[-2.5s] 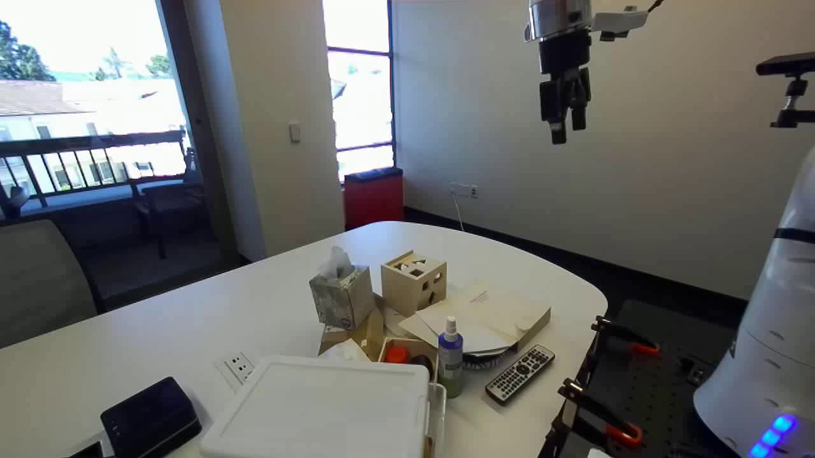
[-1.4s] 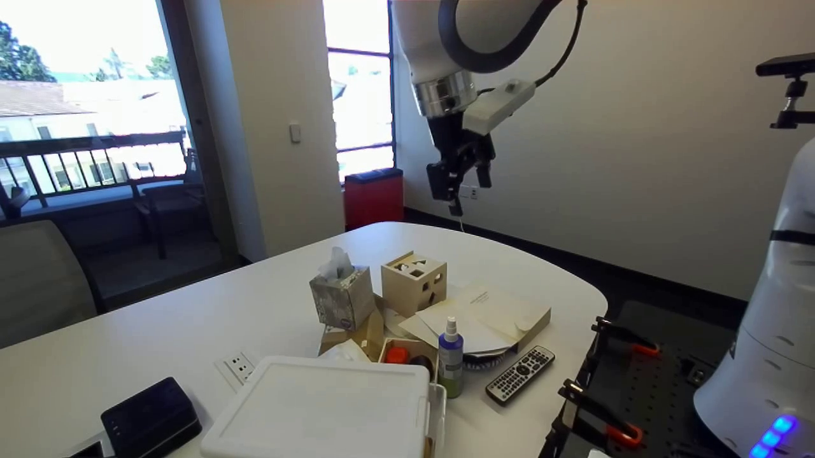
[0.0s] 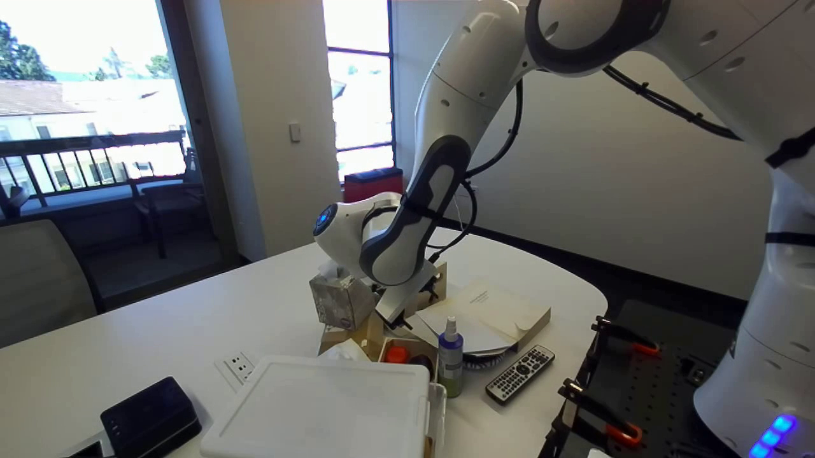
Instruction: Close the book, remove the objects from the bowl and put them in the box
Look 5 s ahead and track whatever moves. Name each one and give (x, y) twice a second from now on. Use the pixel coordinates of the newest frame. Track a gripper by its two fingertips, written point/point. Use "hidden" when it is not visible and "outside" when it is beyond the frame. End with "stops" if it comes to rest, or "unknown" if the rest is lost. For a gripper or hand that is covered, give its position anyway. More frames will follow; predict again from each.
gripper: (433, 298)/(409, 326) (442, 309)/(418, 336) (445, 313)/(420, 339) (446, 312)/(421, 337) (453, 301)/(429, 325) (445, 300)/(420, 322) (437, 308)/(410, 330) stops

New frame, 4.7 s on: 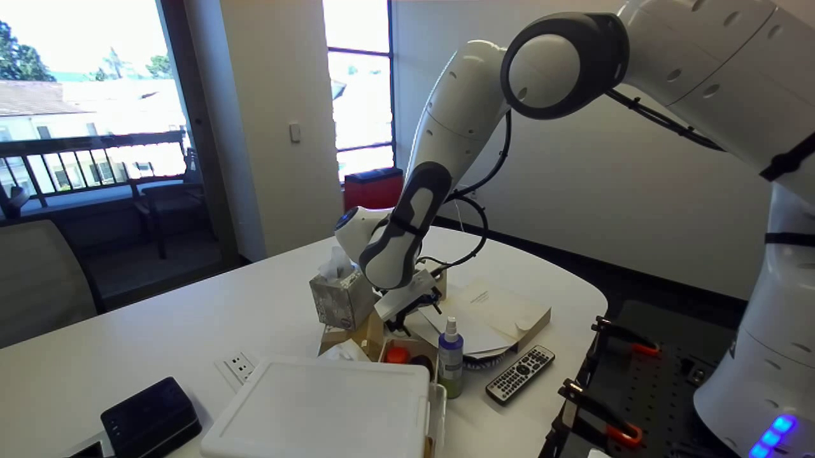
blue hardcover book: (478, 321) (480, 319) (483, 316) (488, 315) (493, 313) (493, 310) (493, 306) (496, 305) (498, 309) stops
gripper: (437, 313)/(409, 333) (440, 308)/(413, 328) (442, 298)/(414, 317) (451, 286)/(423, 305) (472, 280)/(444, 299) (492, 270)/(463, 288) (509, 262)/(479, 278) (524, 260)/(493, 274) (538, 253)/(507, 267) (513, 251)/(482, 267) (493, 262)/(459, 274)

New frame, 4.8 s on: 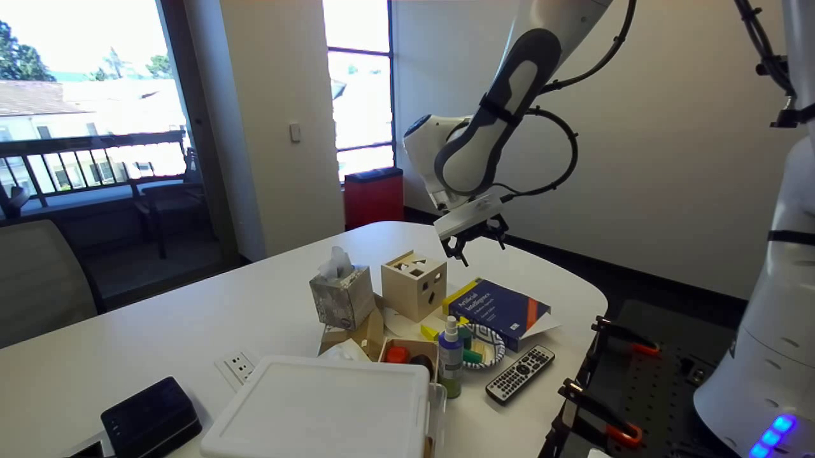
dark green block: (463, 337) (463, 337) (463, 337) (463, 337) (463, 337) (466, 337) (462, 335) (444, 332) (426, 329) (417, 334) (414, 343)
gripper: (500, 249)/(467, 264) (495, 292)/(460, 299) (494, 326)/(459, 330) (484, 325)/(451, 328) (485, 333)/(452, 336) (480, 342)/(462, 344) (479, 338)/(463, 341) (458, 318)/(442, 321) (433, 324)/(416, 327) (427, 340)/(410, 343) (427, 343)/(402, 347)

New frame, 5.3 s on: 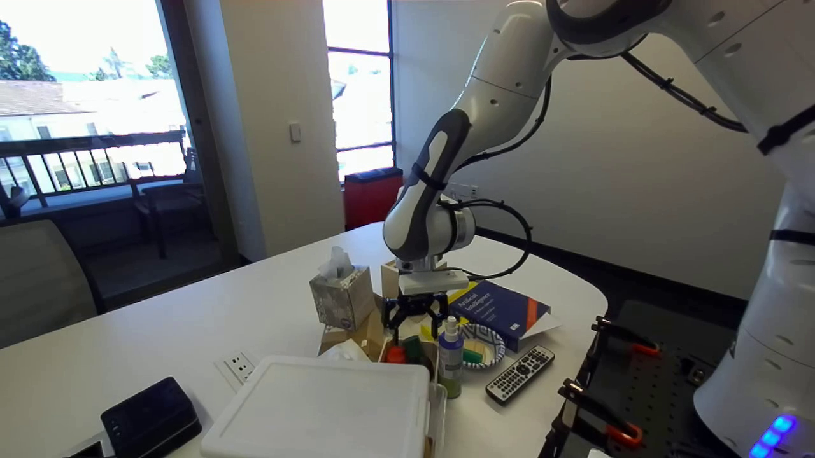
gripper: (432, 337)/(398, 343) (452, 316)/(417, 319) (487, 334)/(451, 335) (495, 345)/(458, 344) (495, 350)/(458, 349) (487, 350)/(451, 348) (492, 357)/(456, 355) (492, 358)/(456, 355) (492, 359)/(456, 355) (485, 363)/(460, 359) (484, 357)/(459, 353)

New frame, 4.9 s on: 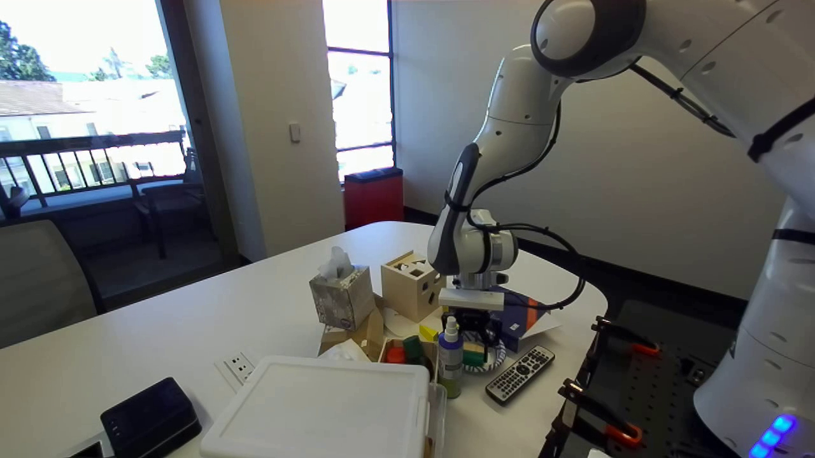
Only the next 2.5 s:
green cylinder block: (471, 359) (450, 351) (429, 344) (409, 338) (405, 354) (409, 363)
gripper: (485, 359)/(460, 356) (470, 333)/(444, 329) (438, 328)/(412, 327) (421, 337)/(394, 339) (420, 347)/(388, 351) (422, 338)/(384, 342)

